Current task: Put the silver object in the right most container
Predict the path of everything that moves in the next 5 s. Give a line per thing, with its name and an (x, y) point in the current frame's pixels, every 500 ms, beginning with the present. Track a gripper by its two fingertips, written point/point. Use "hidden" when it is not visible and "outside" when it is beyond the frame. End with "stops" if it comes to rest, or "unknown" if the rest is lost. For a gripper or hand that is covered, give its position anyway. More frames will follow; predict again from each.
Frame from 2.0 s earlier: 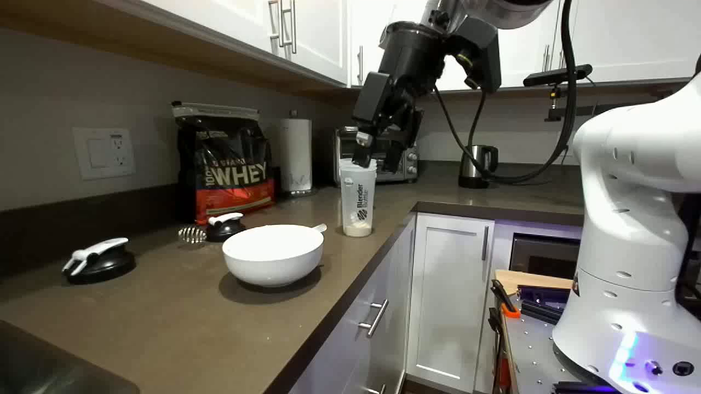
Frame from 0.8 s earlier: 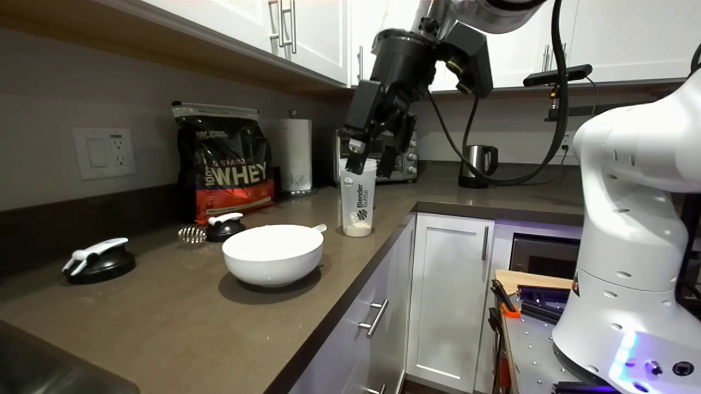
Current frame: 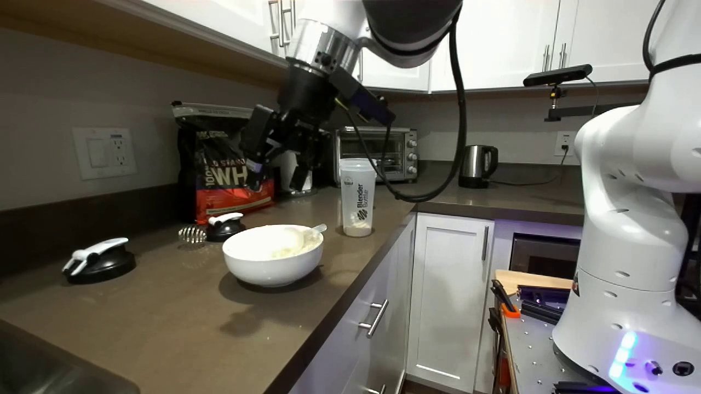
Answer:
gripper: (294, 190)/(253, 189) (251, 191)/(211, 197) (223, 194)/(184, 205) (211, 197)/(174, 211) (211, 200)/(178, 218) (210, 207)/(181, 227) (209, 207)/(180, 227) (212, 203)/(186, 225) (199, 194)/(175, 217) (184, 200)/(162, 227) (185, 189)/(168, 218)

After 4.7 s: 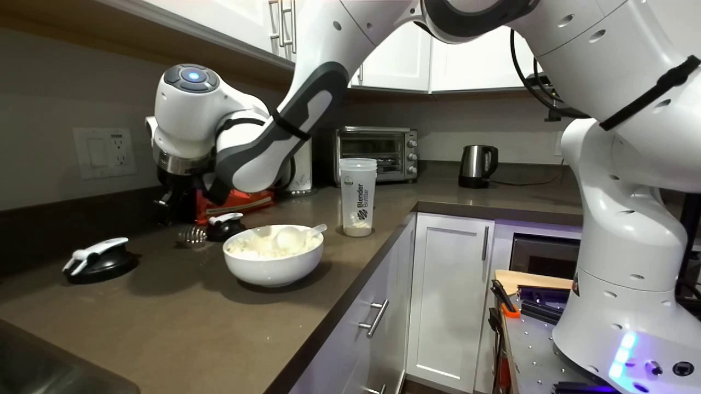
silver wire whisk ball: (192, 235) (192, 235) (192, 235) (196, 235) (203, 234) (214, 233) (224, 232) (232, 231) stops
gripper: (184, 194)/(164, 222) (185, 187)/(169, 217) (186, 193)/(172, 223) (190, 199)/(177, 230) (197, 200)/(186, 231) (211, 199)/(200, 229) (225, 205)/(209, 234) (235, 210)/(216, 237) (238, 212)/(217, 237) (244, 216)/(220, 239) (249, 220)/(221, 238)

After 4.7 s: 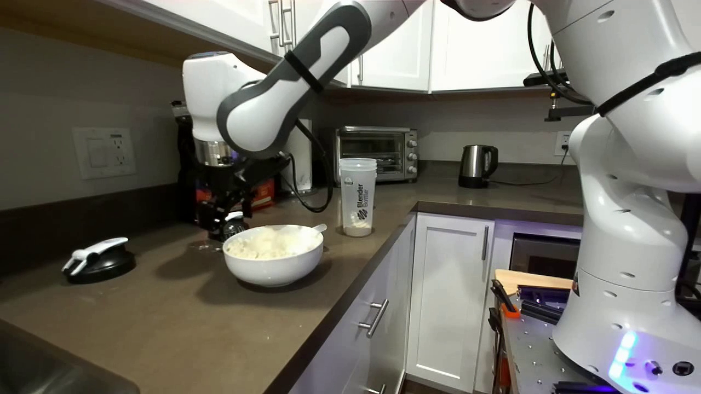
gripper: (247, 218)/(221, 239) (250, 221)/(219, 237) (244, 222)/(211, 237) (245, 229)/(212, 242) (246, 233)/(216, 243) (243, 235)/(219, 244) stops

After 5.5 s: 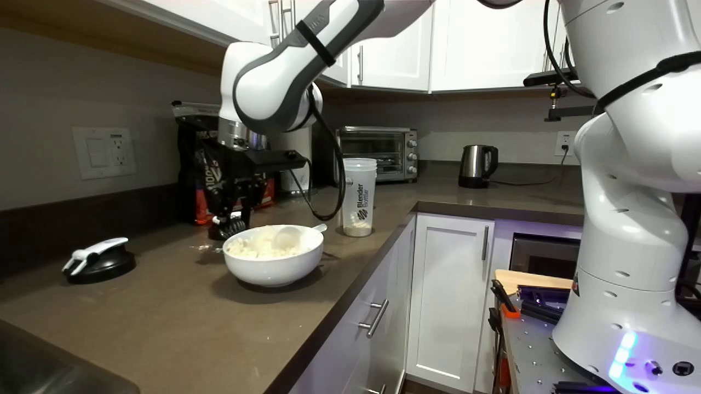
silver wire whisk ball: (233, 229) (243, 224) (249, 219) (256, 207) (261, 196) (263, 184) (265, 170) (267, 159) (272, 146) (288, 138) (311, 140)
gripper: (244, 225)/(226, 231) (251, 221)/(235, 226) (256, 216)/(240, 222) (265, 206)/(248, 211) (270, 194)/(255, 199) (274, 183)/(258, 187) (276, 170)/(260, 174) (276, 160)/(260, 163) (282, 144)/(266, 147) (294, 135)/(278, 138) (318, 135)/(301, 139)

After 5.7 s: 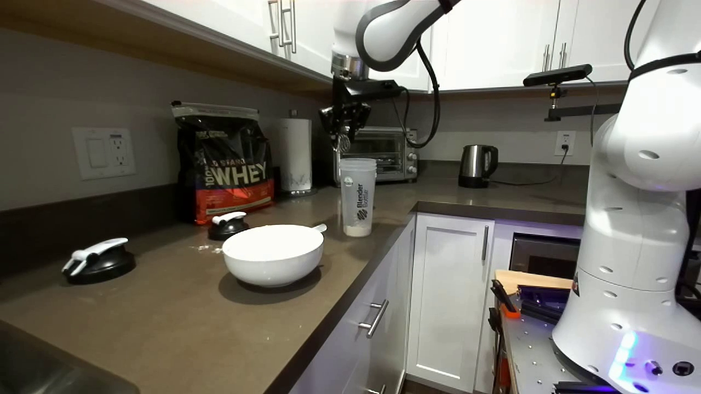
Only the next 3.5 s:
silver wire whisk ball: (342, 143) (353, 147) (364, 151) (364, 154) (362, 157) (360, 160) hidden hidden
gripper: (349, 143)/(335, 146) (361, 146)/(349, 148) (372, 151)/(359, 153) (374, 158)/(361, 160) (367, 159)/(355, 162) (369, 162)/(356, 165) (376, 159)/(354, 165) (363, 153)/(337, 157)

